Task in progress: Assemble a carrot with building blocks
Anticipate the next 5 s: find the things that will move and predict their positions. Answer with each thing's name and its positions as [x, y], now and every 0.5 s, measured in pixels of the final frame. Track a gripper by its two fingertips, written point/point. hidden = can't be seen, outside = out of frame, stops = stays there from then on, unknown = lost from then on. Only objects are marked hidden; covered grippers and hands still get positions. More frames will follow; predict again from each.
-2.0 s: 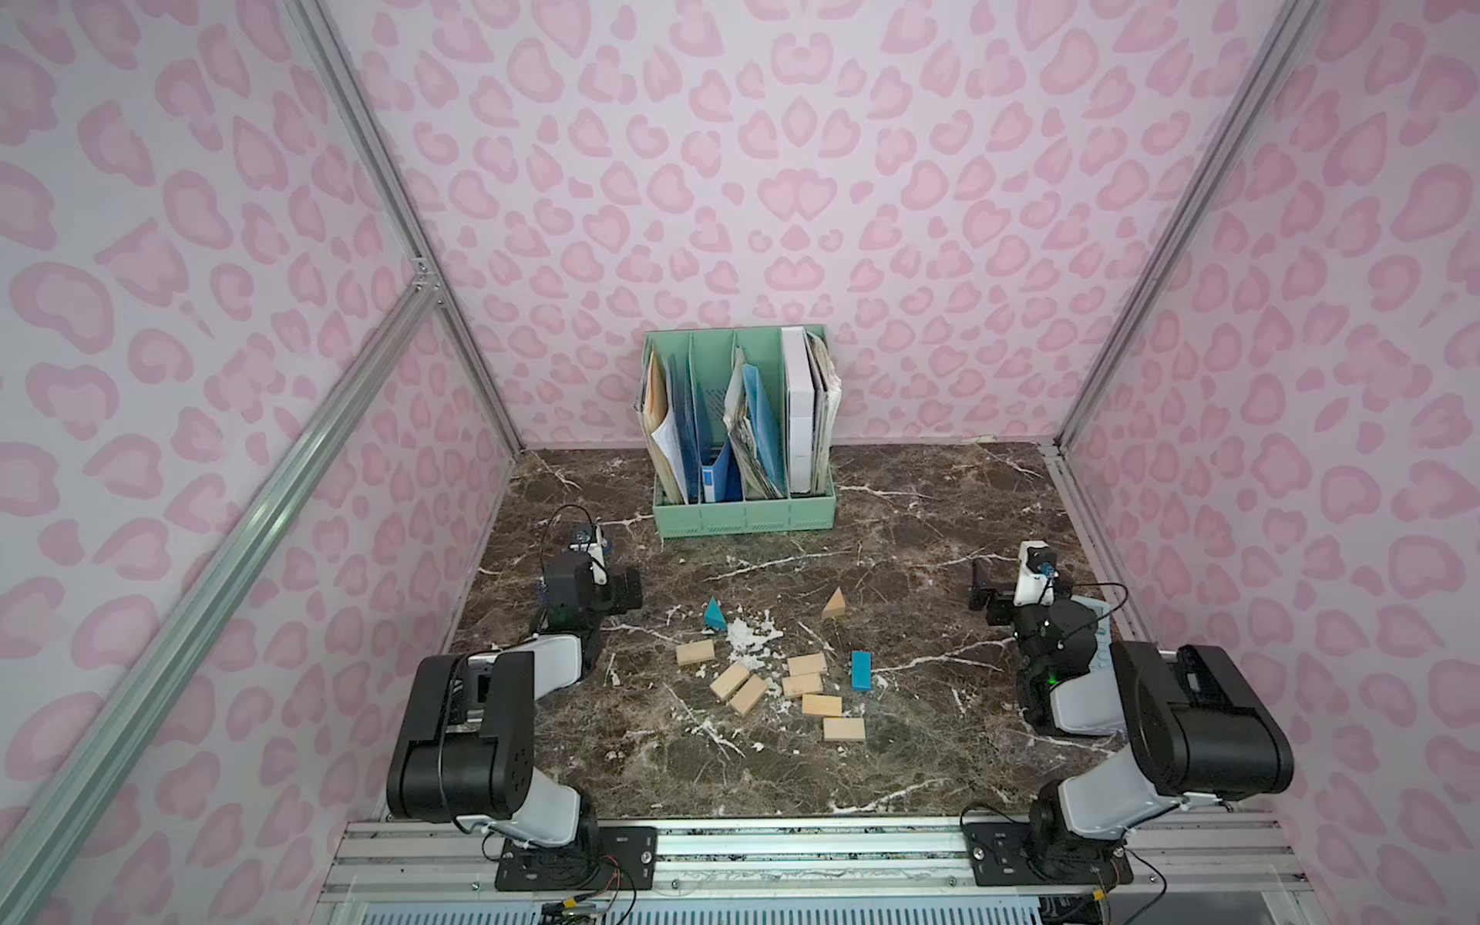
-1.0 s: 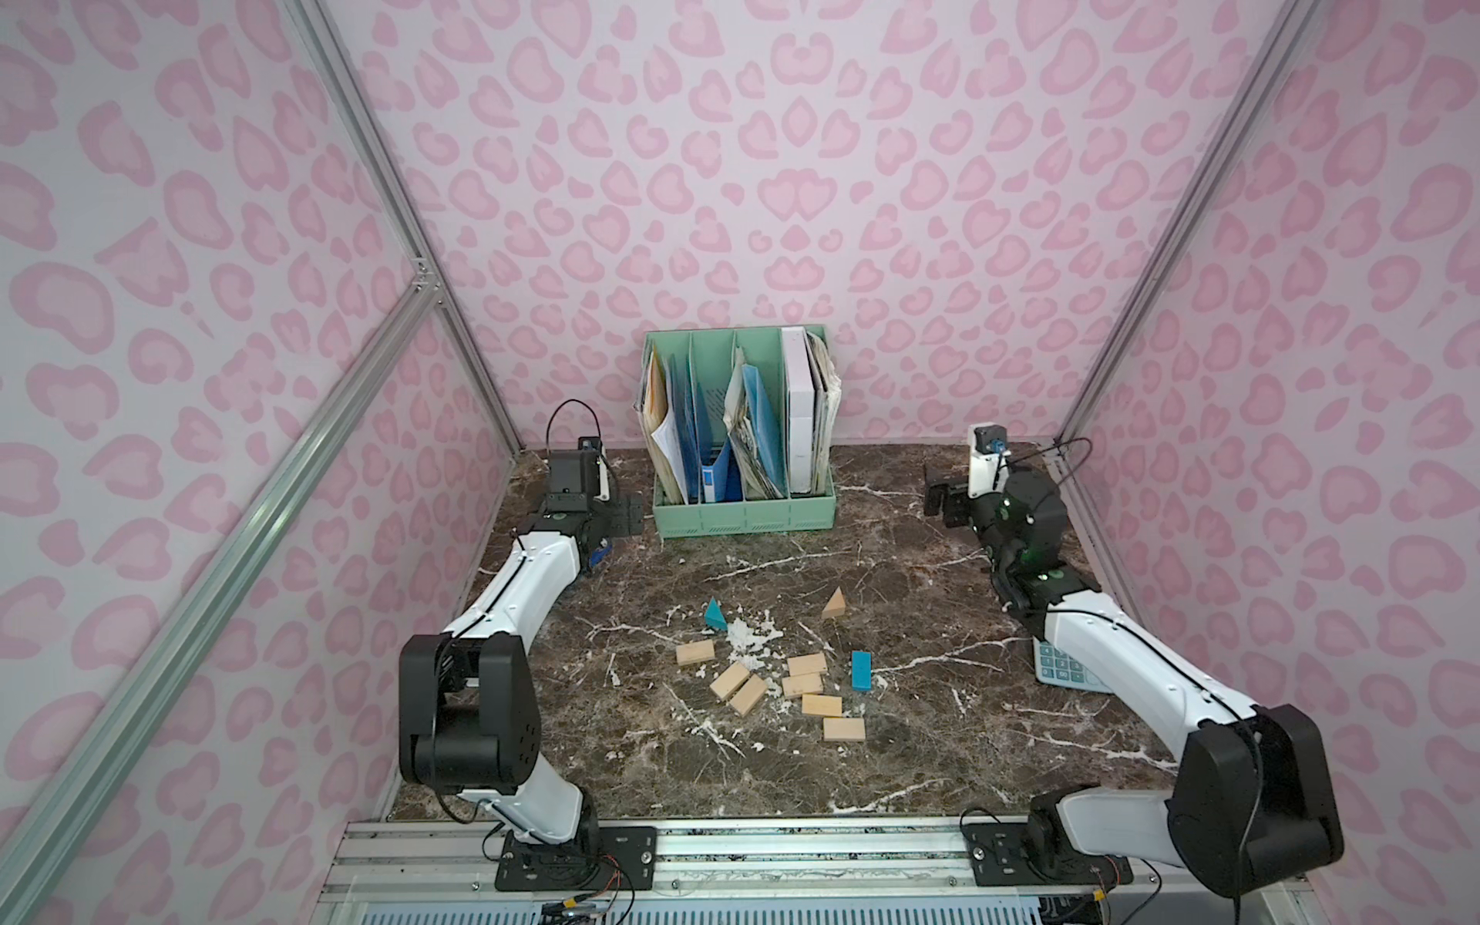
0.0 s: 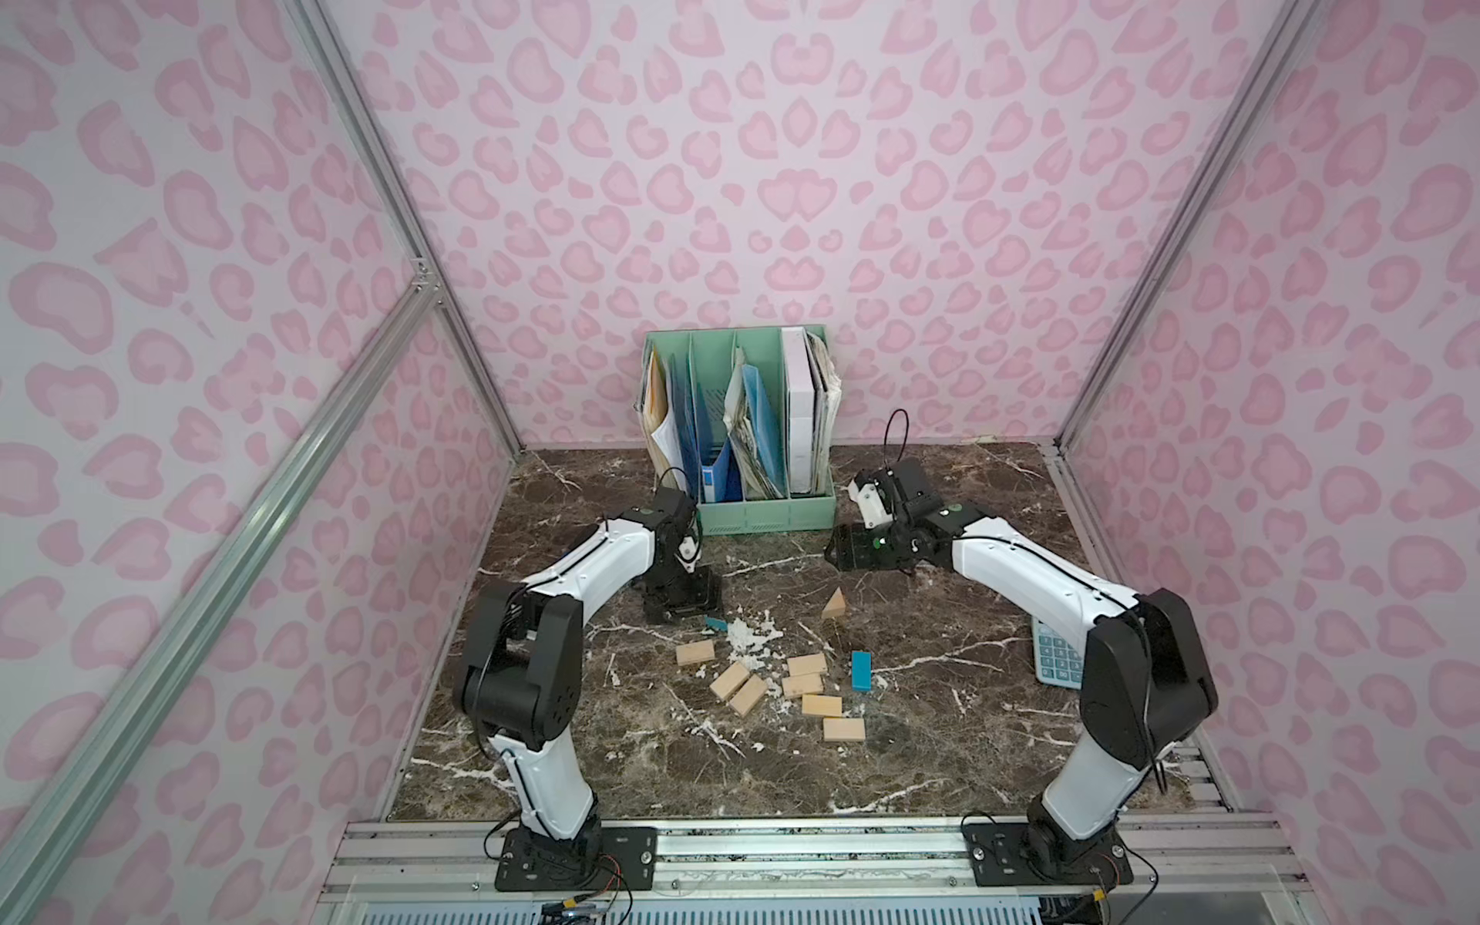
teal triangular block: [715, 615] [715, 615] [715, 616] [718, 615] [725, 604] [735, 589] stops
left gripper: [715, 613]/[719, 597] [709, 617]/[730, 608] [708, 618]/[728, 609] [711, 617]/[727, 608] [718, 604]/[734, 593] [727, 591]/[744, 577] [722, 584]/[739, 570] [705, 599]/[717, 586] [701, 606]/[712, 592] stops
right gripper: [828, 562]/[828, 546] [829, 597]/[829, 579] [833, 599]/[833, 580] [835, 600]/[835, 581] [835, 603]/[835, 584] [831, 604]/[832, 586] [825, 606]/[827, 589] [812, 597]/[814, 580] [819, 599]/[814, 583] [835, 617]/[826, 601] [823, 617]/[814, 601]

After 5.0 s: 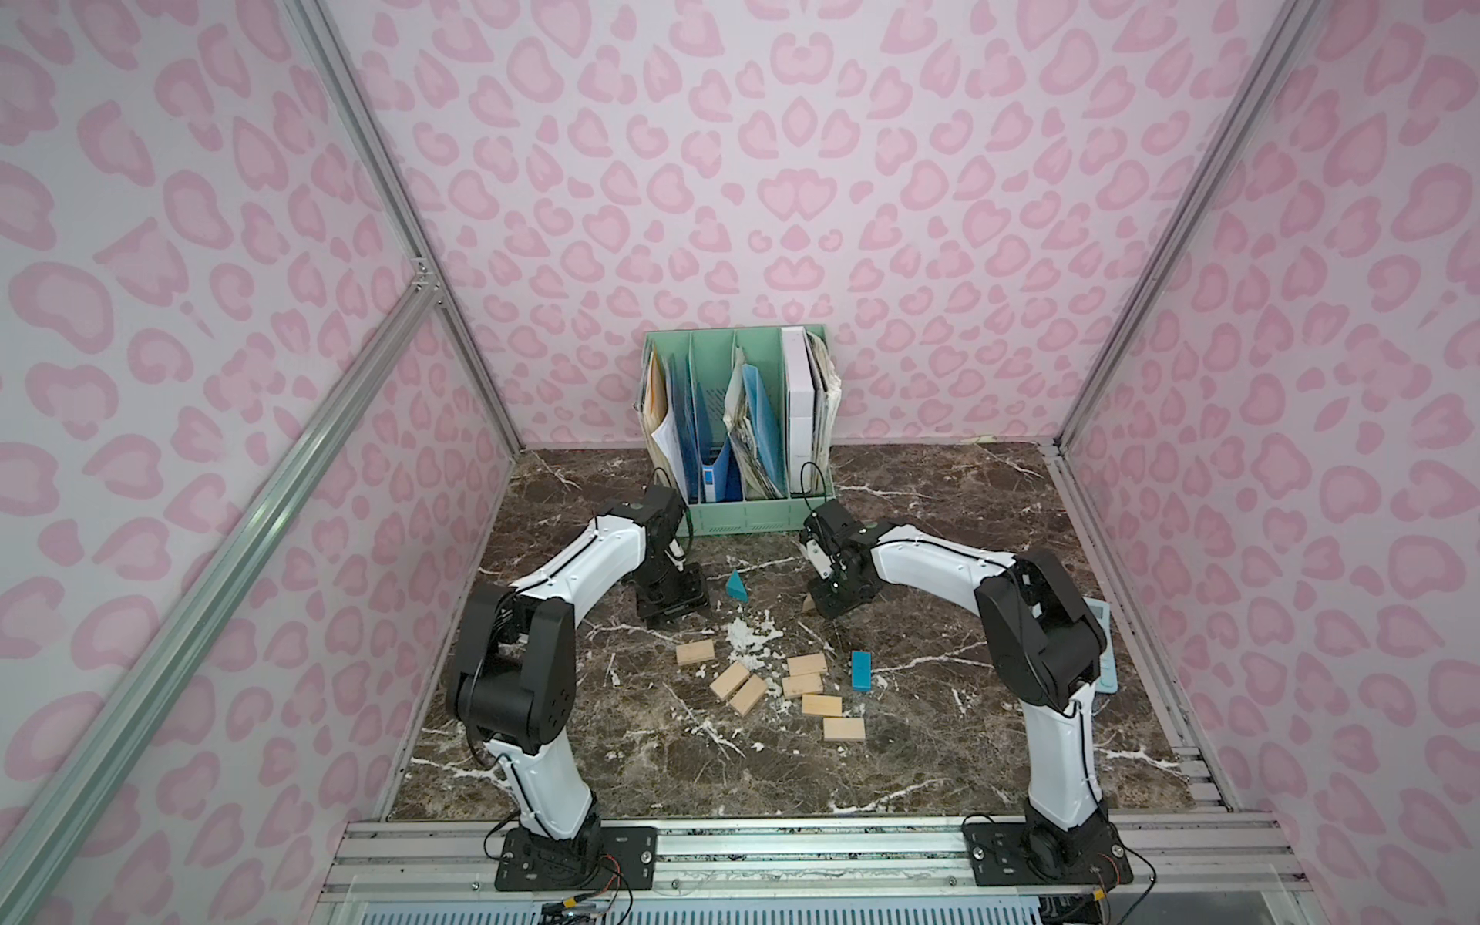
left gripper: [698, 610]/[710, 597] [698, 610]/[710, 597] [698, 610]/[710, 597] [696, 580]/[710, 567] [698, 567]/[715, 555] [641, 587]/[657, 576] [641, 599]/[658, 587] [642, 610]/[660, 599] stops
right gripper: [823, 617]/[814, 601] [812, 608]/[802, 592] [800, 604]/[793, 590] [800, 601]/[793, 587] [761, 564]/[754, 548] [728, 590]/[721, 573] [732, 593]/[723, 577] [735, 596]/[725, 580] [740, 598]/[729, 582] [753, 591]/[742, 577] [719, 601]/[709, 583]

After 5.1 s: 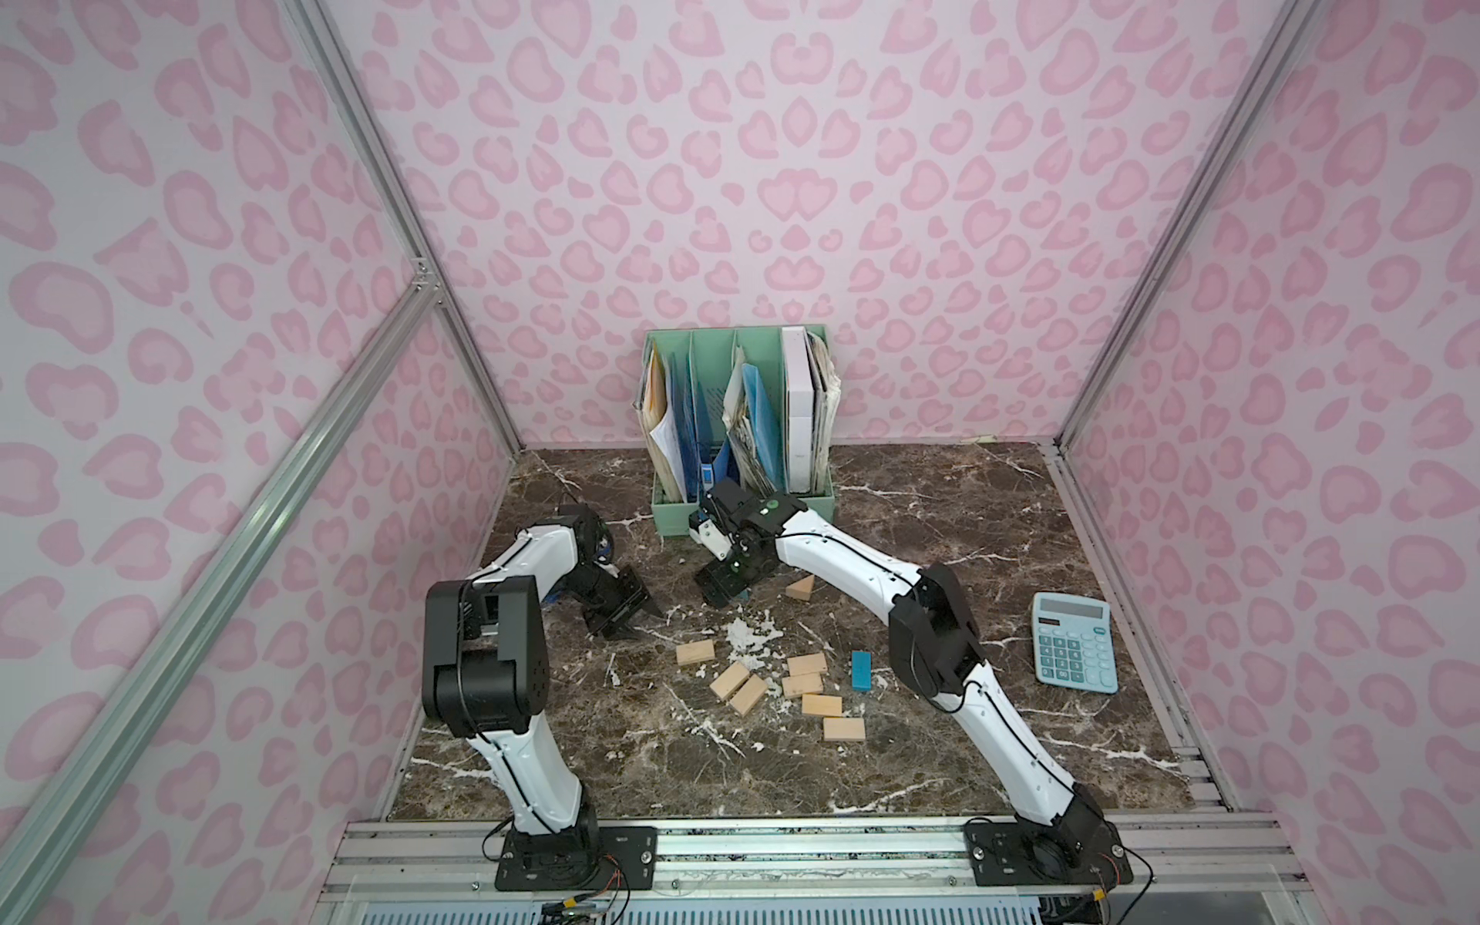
right gripper: [710, 604]/[701, 585] [710, 601]/[700, 583] [717, 600]/[706, 583] [724, 599]/[712, 583] [735, 590]/[723, 573] [753, 576]/[742, 558] [775, 573]/[764, 555] [801, 607]/[790, 589] [789, 603]/[779, 585] stops

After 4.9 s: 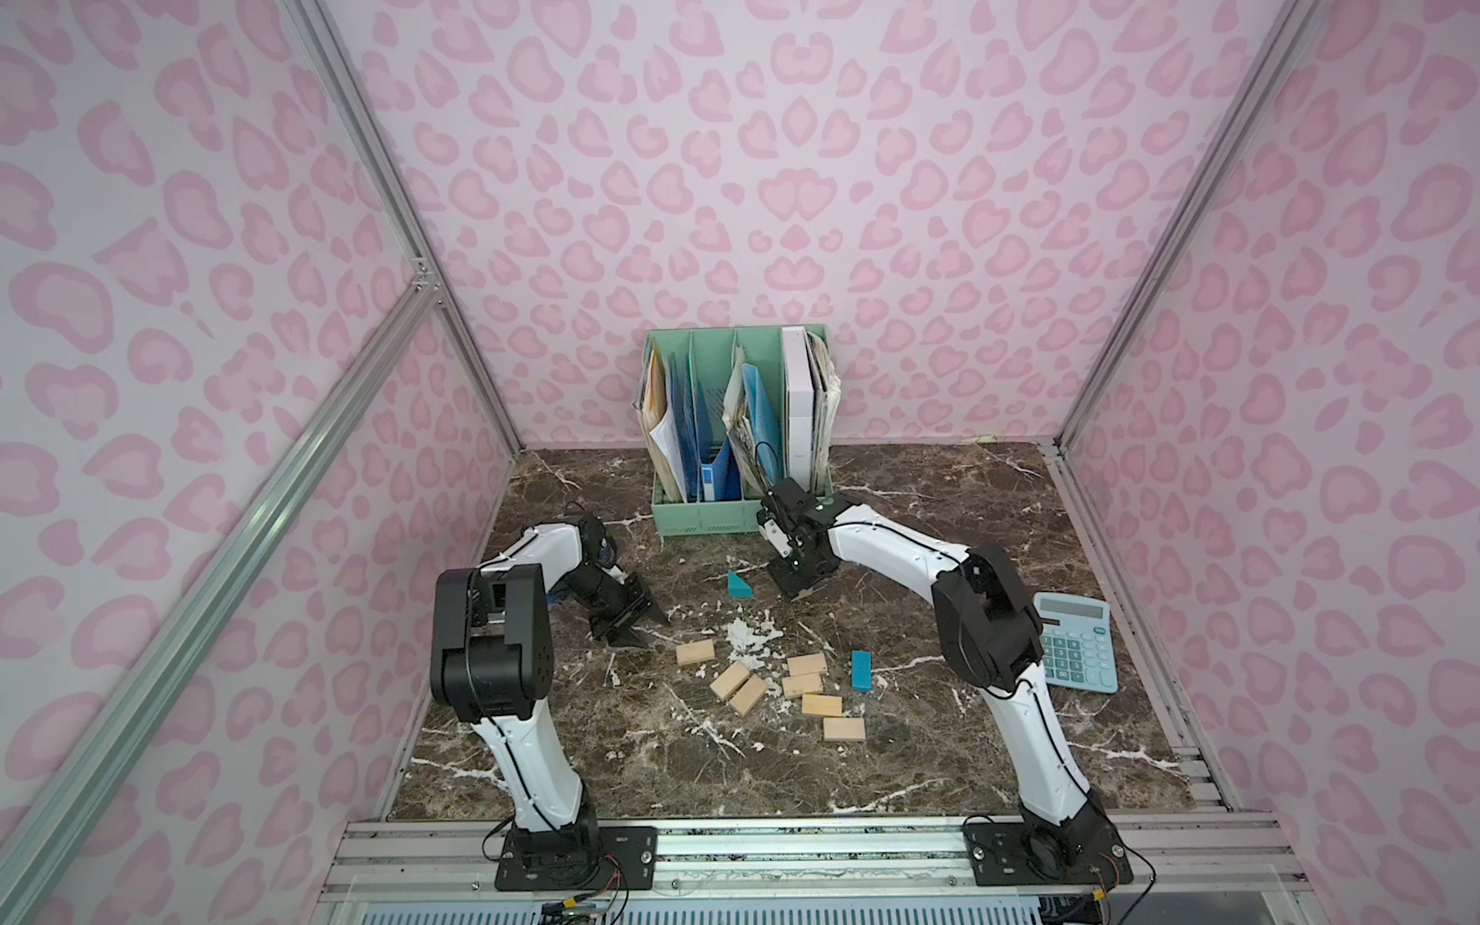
right gripper: [786, 597]/[775, 580] [795, 610]/[782, 592] [800, 604]/[789, 587] [797, 595]/[786, 579] [796, 597]/[785, 580] [799, 597]/[788, 580] [803, 597]/[791, 580] stops

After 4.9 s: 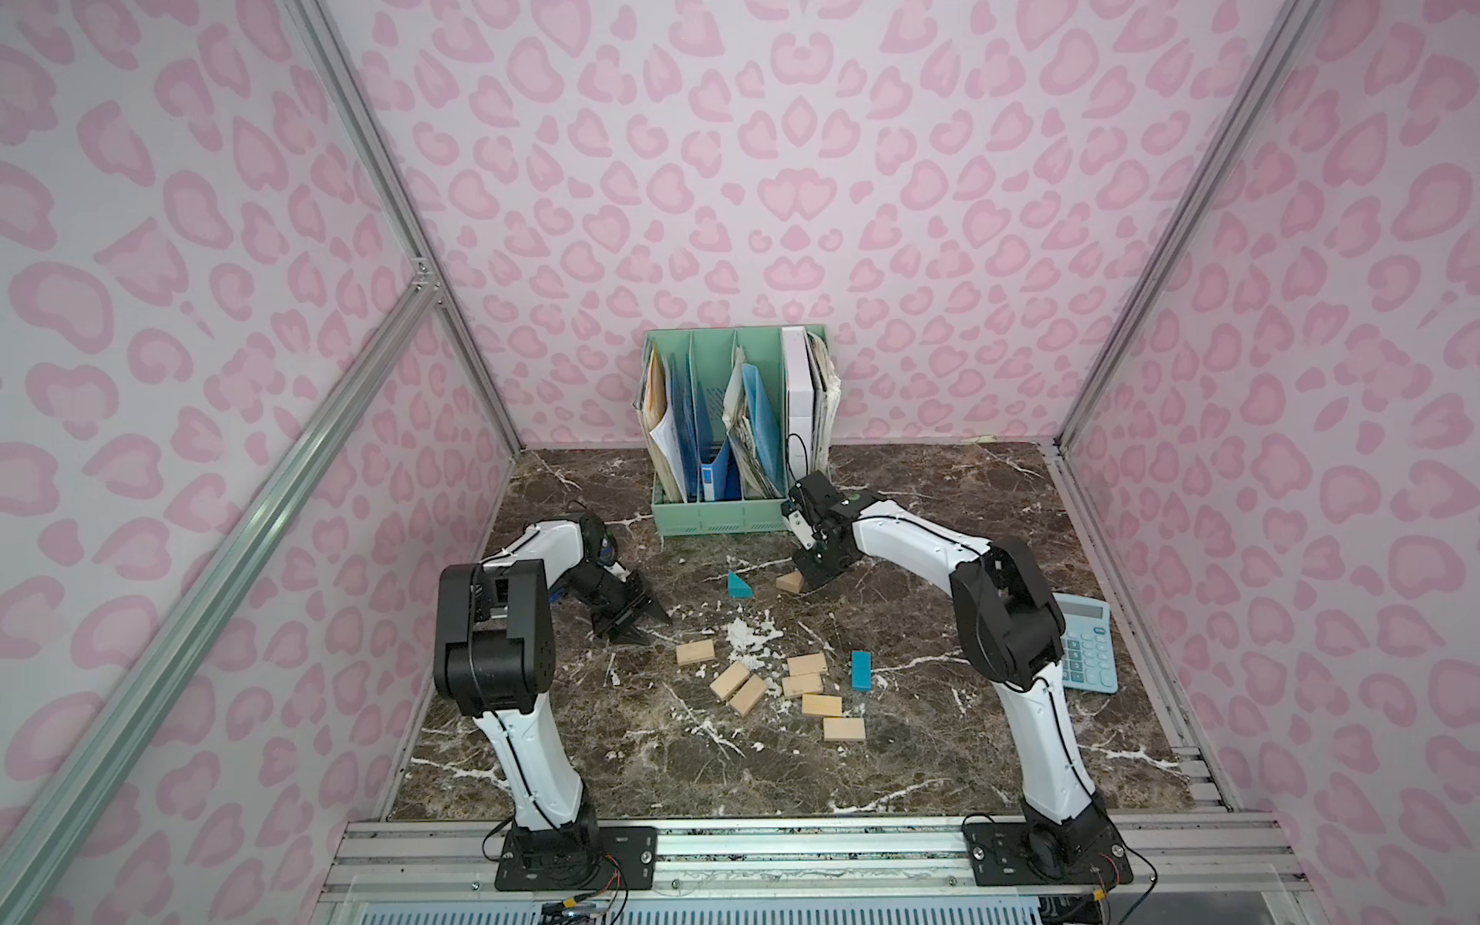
left gripper: [647, 627]/[668, 617] [647, 628]/[668, 617] [647, 629]/[668, 617] [652, 633]/[673, 622] [632, 627]/[651, 615] [617, 630]/[635, 618] stops
right gripper: [809, 587]/[798, 571] [799, 580]/[789, 564] [795, 578]/[786, 562] [798, 580]/[788, 564] [706, 625]/[693, 605] [671, 659]/[656, 636] [660, 677]/[647, 654] [664, 678]/[655, 655] [677, 667]/[670, 645] [703, 644]/[700, 623] [712, 629]/[709, 608]

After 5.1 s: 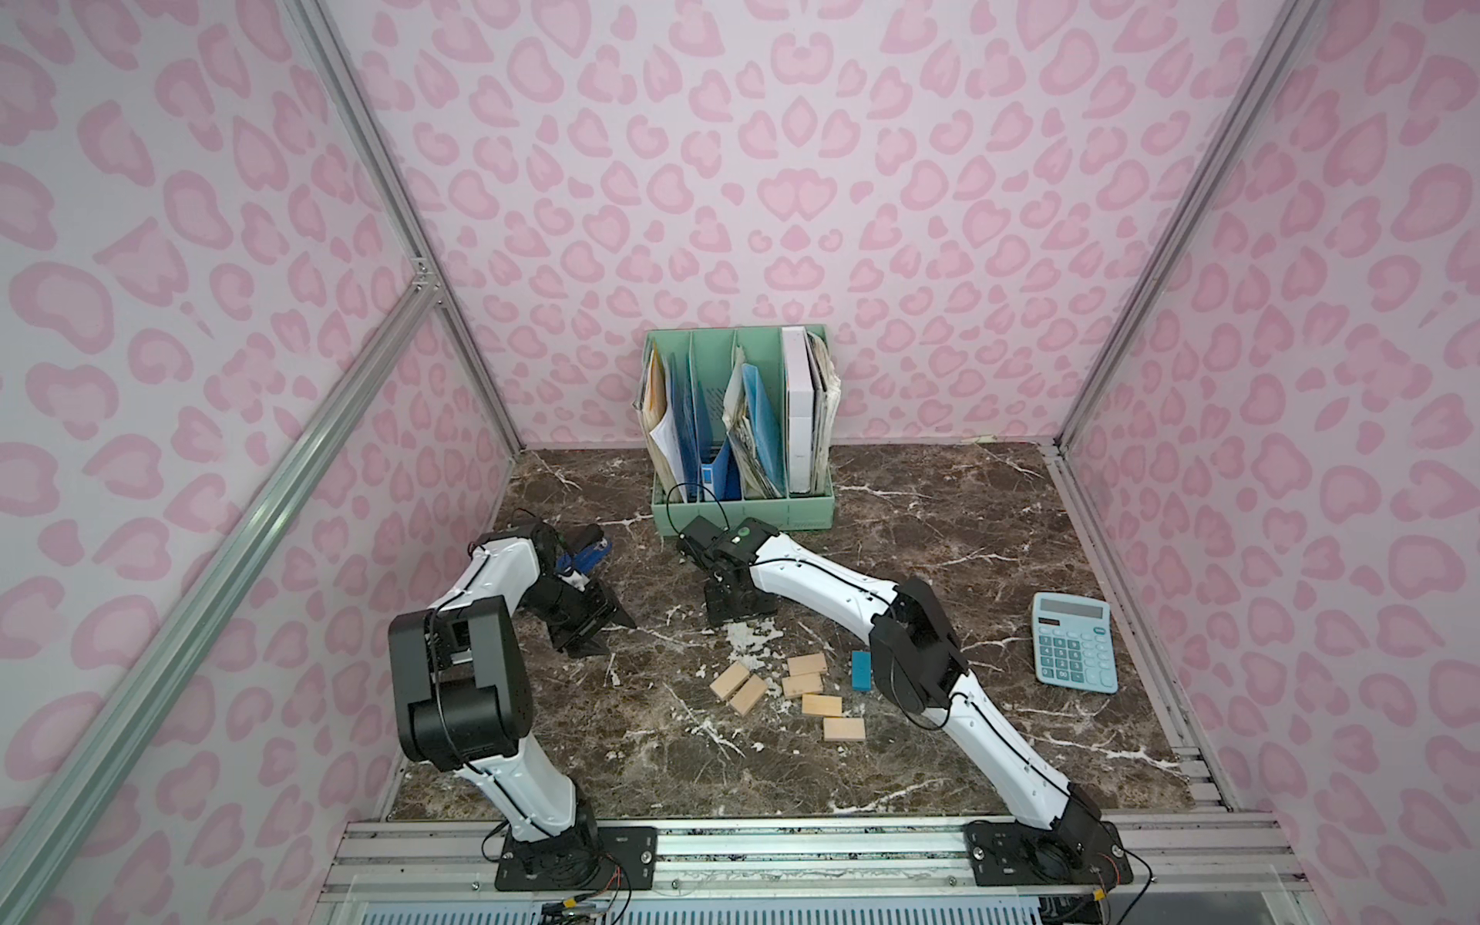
right gripper: [712, 627]/[710, 606] [715, 627]/[712, 606] [715, 627]/[712, 606] [714, 625]/[710, 604] [713, 631]/[708, 605] [764, 685]/[755, 658] [773, 703]/[765, 675] [779, 713]/[772, 686] [775, 717]/[768, 691] [759, 687]/[752, 661] [775, 675]/[768, 650]

